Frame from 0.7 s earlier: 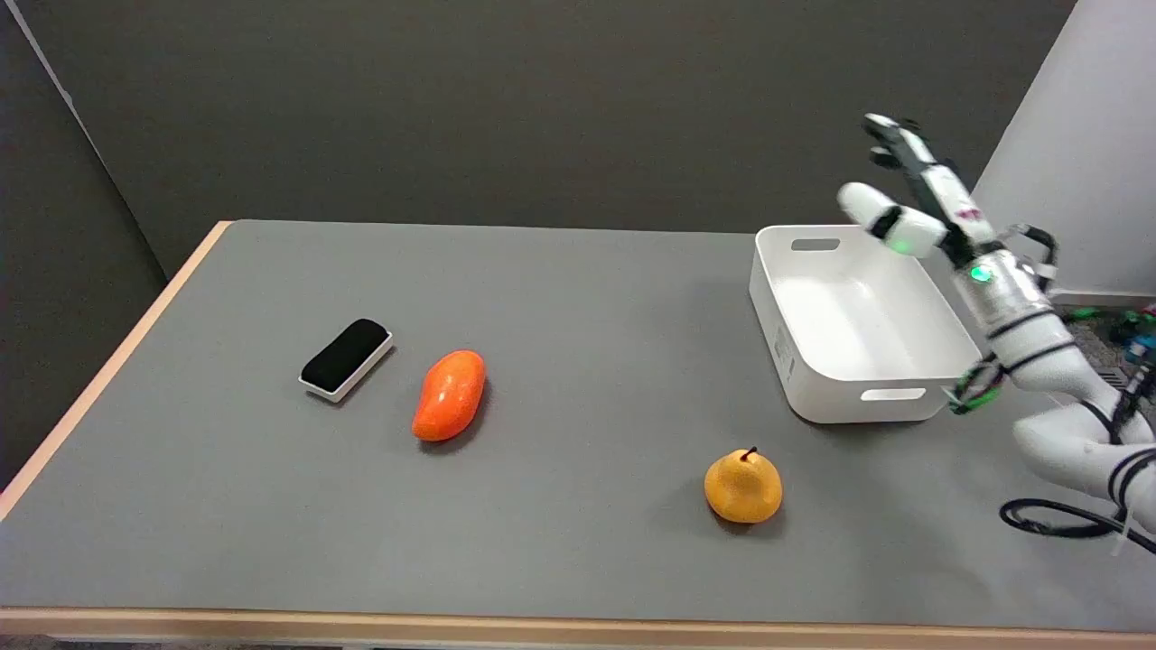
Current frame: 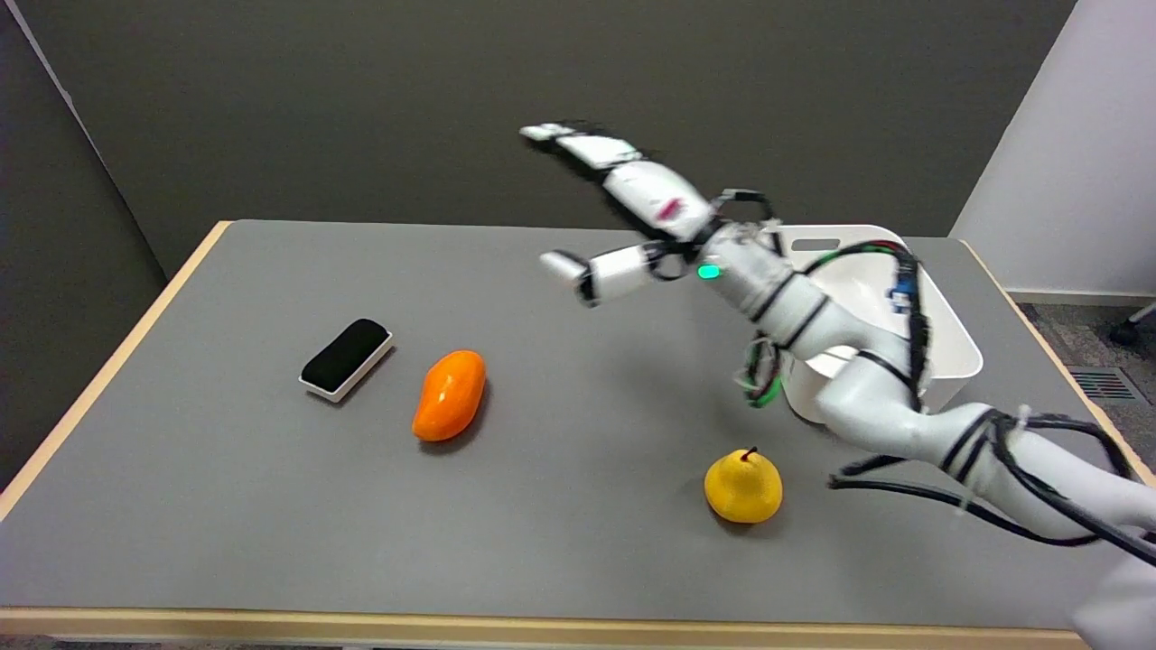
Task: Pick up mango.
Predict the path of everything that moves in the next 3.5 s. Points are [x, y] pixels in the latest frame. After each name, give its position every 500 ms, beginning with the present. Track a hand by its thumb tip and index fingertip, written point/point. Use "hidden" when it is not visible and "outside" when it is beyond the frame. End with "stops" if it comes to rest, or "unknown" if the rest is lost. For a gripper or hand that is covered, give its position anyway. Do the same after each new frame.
white robot hand: [544, 260]/[524, 132] [505, 320]/[444, 214] [466, 381]/[364, 296] [453, 420]/[331, 353] [480, 426]/[368, 372] [489, 428]/[387, 376] [484, 419]/[414, 392] [482, 421]/[432, 370]

